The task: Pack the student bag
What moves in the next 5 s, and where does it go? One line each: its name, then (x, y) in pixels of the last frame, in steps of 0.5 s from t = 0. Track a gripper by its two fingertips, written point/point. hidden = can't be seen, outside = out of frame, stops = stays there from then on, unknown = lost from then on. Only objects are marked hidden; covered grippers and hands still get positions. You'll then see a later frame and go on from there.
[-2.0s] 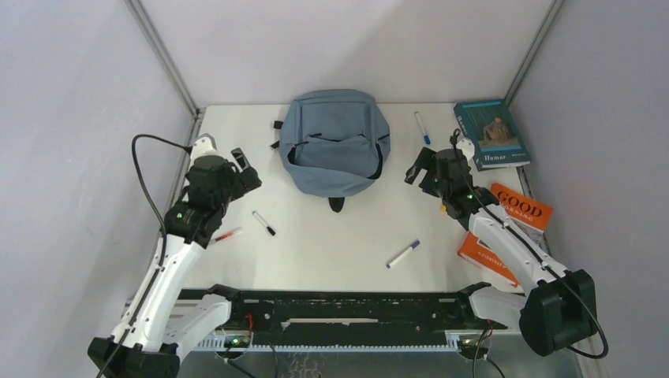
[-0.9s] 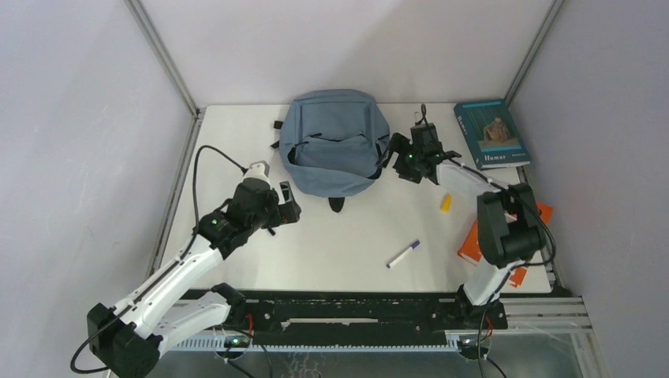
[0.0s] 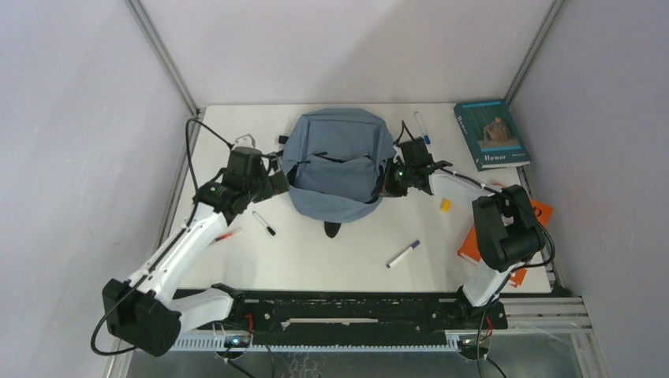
blue backpack: (338, 164) (343, 168) (334, 163) (320, 158) (319, 158) (319, 158) (287, 117) (287, 136) (306, 174) (311, 177) (323, 184)
robot's left gripper: (257, 192)/(285, 182) (280, 184)/(299, 176) (294, 192)/(294, 192) (293, 191)/(312, 187) (341, 170)/(361, 181) (348, 180)/(361, 187) (302, 115)/(302, 115) (285, 75)/(285, 75) (354, 155)/(354, 155) (378, 177)/(378, 177) (382, 184)/(389, 196)
robot's right gripper: (374, 194)/(374, 194) (381, 192)/(381, 192) (372, 167)/(372, 167) (368, 142)/(389, 151) (396, 165)/(414, 179) (406, 158)/(424, 173) (412, 152)/(430, 167) (413, 156)/(432, 171) (416, 160)/(434, 175) (424, 161)/(442, 177) (436, 162)/(453, 179)

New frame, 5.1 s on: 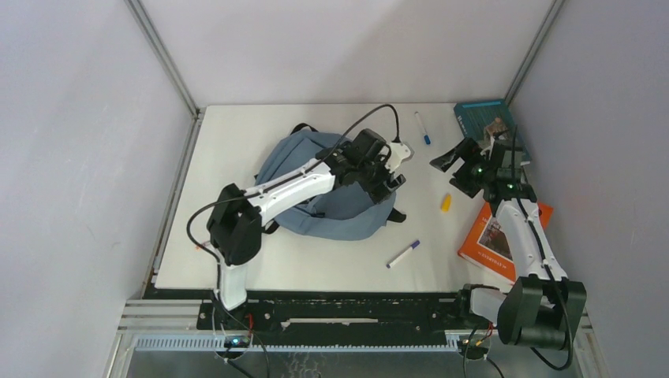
blue backpack: (326, 186) (326, 186) (330, 183) (336, 173) (337, 172) (336, 172) (334, 172) (333, 171) (323, 166) (314, 162) (312, 162)
robot's left gripper: (373, 174)/(388, 195) (271, 172)/(299, 169) (273, 205)/(296, 197) (284, 169)/(308, 162) (348, 168)/(373, 172) (363, 187)/(386, 192) (375, 181)/(390, 185) (367, 159)/(367, 159) (328, 114)/(328, 114) (328, 121)/(336, 121) (335, 123)/(353, 127)
robot's right gripper: (432, 163)/(449, 180) (384, 185)/(404, 196) (391, 195)/(393, 196) (385, 191)/(388, 193) (394, 188)/(402, 195) (395, 192)/(395, 192) (394, 193)/(394, 193) (390, 192)/(390, 192) (378, 191)/(378, 191) (377, 164)/(381, 167) (435, 137)/(451, 151)

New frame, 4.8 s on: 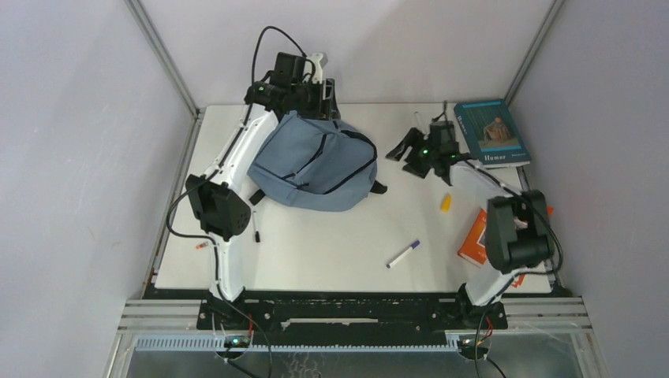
orange Good Morning book: (505, 235) (505, 235) (505, 235) (495, 222) (471, 205) (454, 197) (454, 197) (454, 197) (453, 198) (457, 197) (449, 184)
small yellow highlighter: (445, 203) (445, 203) (445, 203) (445, 203) (432, 198) (421, 193) (421, 193) (421, 193) hidden hidden hidden
robot's left gripper: (323, 115)/(340, 116) (364, 158)/(381, 165) (381, 181)/(396, 189) (376, 182)/(391, 190) (368, 176)/(383, 182) (372, 182)/(387, 188) (400, 190)/(415, 194) (405, 211)/(418, 212) (416, 216)/(426, 216) (420, 217)/(427, 217) (421, 195)/(435, 198)
robot's right gripper: (389, 155)/(404, 166) (476, 163)/(492, 180) (516, 224)/(527, 242) (489, 220)/(502, 236) (458, 200)/(473, 212) (455, 191)/(472, 206) (470, 216)/(486, 239) (463, 208)/(476, 228) (464, 213)/(473, 228) (475, 219)/(475, 219) (479, 212)/(479, 212)

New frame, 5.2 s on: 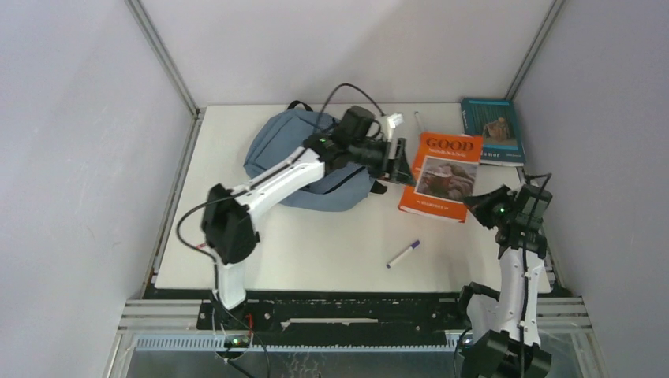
orange Good Morning book: (442, 176) (372, 151) (350, 151) (344, 136) (343, 125) (363, 125) (407, 131) (455, 144) (452, 146) (445, 148) (402, 155)
robot's left gripper: (401, 181)/(415, 183) (346, 170)/(361, 163) (345, 158)/(346, 157) (338, 135)/(339, 134) (340, 131)/(341, 130) (334, 144)/(343, 135) (327, 162)/(346, 161) (347, 168)/(366, 172) (351, 174)/(359, 175) (352, 168)/(352, 168) (328, 135)/(328, 135)
robot's right gripper: (463, 200)/(463, 200) (403, 169)/(403, 169) (385, 162)/(395, 169) (385, 167)/(392, 176) (367, 157)/(364, 164) (371, 153)/(371, 153) (449, 142)/(450, 143) (455, 166)/(456, 167) (453, 167)/(454, 168) (450, 168)/(451, 169) (414, 174)/(415, 175)

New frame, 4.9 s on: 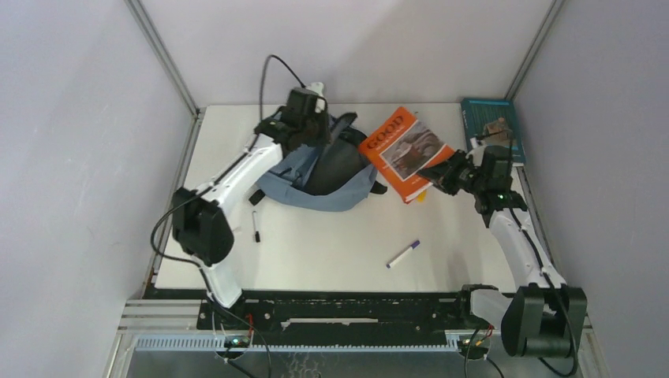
orange Good Morning book: (408, 154) (357, 165) (330, 158) (313, 150) (317, 157) (321, 166) (325, 169) hidden hidden hidden hidden
teal Humor book: (492, 132) (492, 132) (492, 132) (492, 132) (492, 132) (492, 132) (492, 132) (493, 132) (494, 132) (489, 147) (479, 168)
robot's left gripper: (331, 139)/(331, 139) (326, 127)/(326, 127) (335, 129)/(335, 129) (337, 130)/(337, 130) (332, 131)/(332, 131) (328, 128)/(328, 128) (339, 139)/(355, 139) (304, 122)/(333, 124) (308, 150)/(335, 149) (309, 149)/(335, 147) (311, 157)/(337, 156)
robot's right gripper: (418, 173)/(419, 173) (375, 181)/(376, 182) (343, 169)/(344, 169) (319, 154)/(320, 155) (321, 154)/(333, 166) (339, 168)/(354, 179) (439, 140)/(456, 154) (468, 136)/(488, 148) (468, 146)/(488, 149) (476, 148)/(476, 148) (453, 182)/(453, 182)

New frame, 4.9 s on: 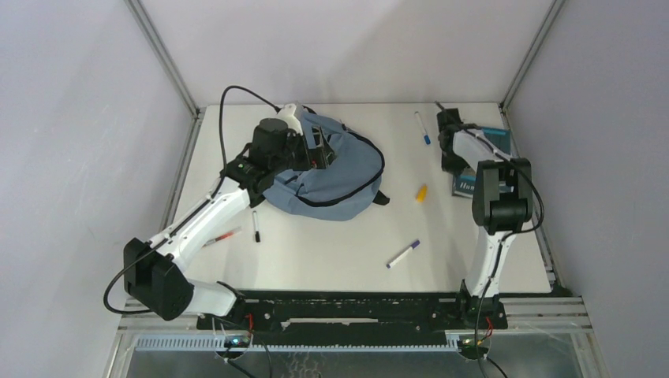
teal Humor book: (483, 163) (467, 184) (462, 191) (462, 191) (462, 191) (463, 192) (463, 191) (464, 188) (460, 177) (447, 155) (435, 133)
robot's left gripper: (310, 156)/(336, 154) (316, 158)/(341, 156) (363, 155)/(388, 159) (409, 146)/(431, 145) (411, 152)/(429, 145) (427, 158)/(446, 152) (438, 168)/(456, 163) (439, 172)/(456, 167) (439, 172)/(455, 168) (399, 118)/(415, 112) (348, 131)/(368, 122)
robot's right gripper: (457, 175)/(457, 175) (452, 198)/(479, 207) (478, 213)/(484, 239) (478, 207)/(482, 232) (477, 208)/(480, 232) (476, 210)/(479, 234) (475, 211)/(477, 231) (473, 209)/(473, 226) (478, 216)/(478, 216) (491, 199)/(491, 199) (475, 170)/(475, 170)

